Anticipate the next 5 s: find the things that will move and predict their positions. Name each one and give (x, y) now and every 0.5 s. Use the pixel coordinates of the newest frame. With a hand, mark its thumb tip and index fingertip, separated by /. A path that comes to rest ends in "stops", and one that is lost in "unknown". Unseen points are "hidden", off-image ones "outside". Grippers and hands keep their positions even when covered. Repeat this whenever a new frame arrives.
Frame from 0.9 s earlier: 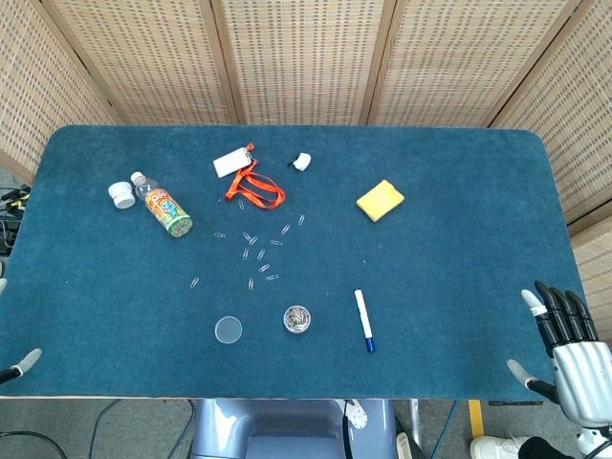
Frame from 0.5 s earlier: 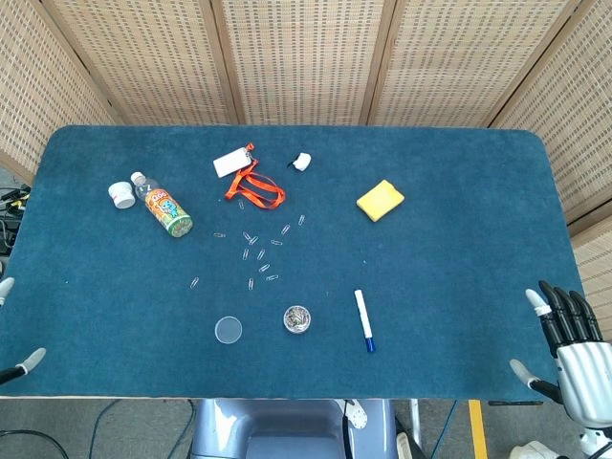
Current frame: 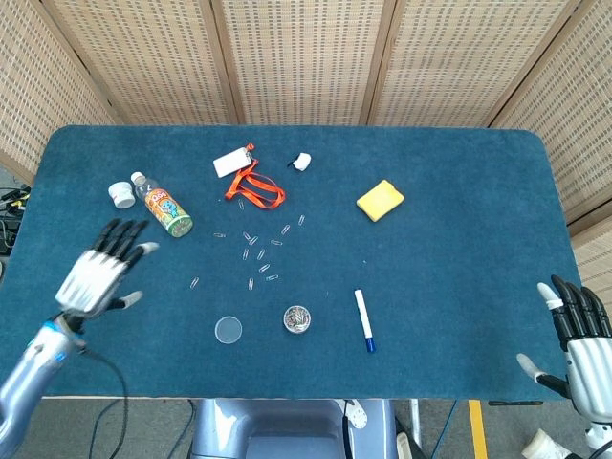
small metal paper clip: (251, 284) (251, 284) (251, 284) hidden hidden hidden hidden hidden hidden hidden (297, 318)
left robot hand: (141, 294)/(157, 246) (220, 274)/(233, 254) (248, 280)/(259, 268) (252, 284)/(267, 277) (253, 286)/(267, 278) (251, 285)/(261, 278) (251, 277)/(262, 271) (269, 299)/(281, 292) (287, 315)/(298, 309) (300, 317)/(315, 305) (256, 301)/(299, 255)
right robot hand: (519, 356)/(539, 285) (522, 350)/(543, 279) (524, 347)/(547, 276) (530, 345)/(556, 274) (533, 343)/(562, 273) (533, 344)/(561, 273) (533, 346)/(563, 274) (533, 348)/(562, 276) (536, 348)/(566, 276) (536, 348)/(566, 275) (533, 349)/(561, 277)

